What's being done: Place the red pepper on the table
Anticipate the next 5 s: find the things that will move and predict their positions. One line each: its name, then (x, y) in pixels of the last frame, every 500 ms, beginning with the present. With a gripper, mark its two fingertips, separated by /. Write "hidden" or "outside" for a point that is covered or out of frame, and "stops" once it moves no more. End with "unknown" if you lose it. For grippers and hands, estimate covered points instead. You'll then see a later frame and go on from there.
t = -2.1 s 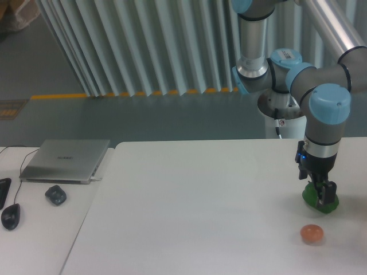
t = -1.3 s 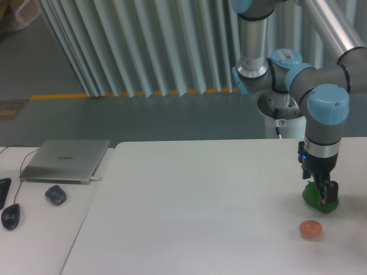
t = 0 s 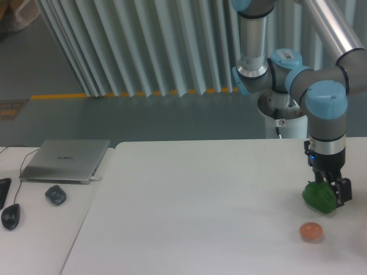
gripper: (339, 205)/(320, 182) outside/(346, 181) outside outside outside outside outside outside outside outside outside

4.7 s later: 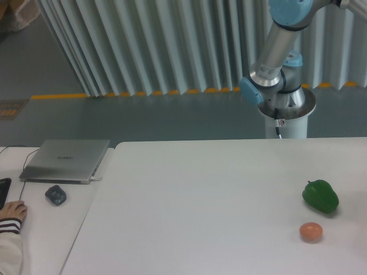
red bell pepper: hidden hidden hidden hidden (337, 201) (314, 211) (309, 223) (289, 226) (276, 224) (265, 203) (265, 199)
gripper: outside outside outside outside (353, 202)/(332, 188) (326, 211)/(307, 198) (333, 226)/(311, 214) (304, 226)/(286, 214) (286, 225)/(270, 212) (287, 225)/(264, 205) (293, 225)/(268, 206)

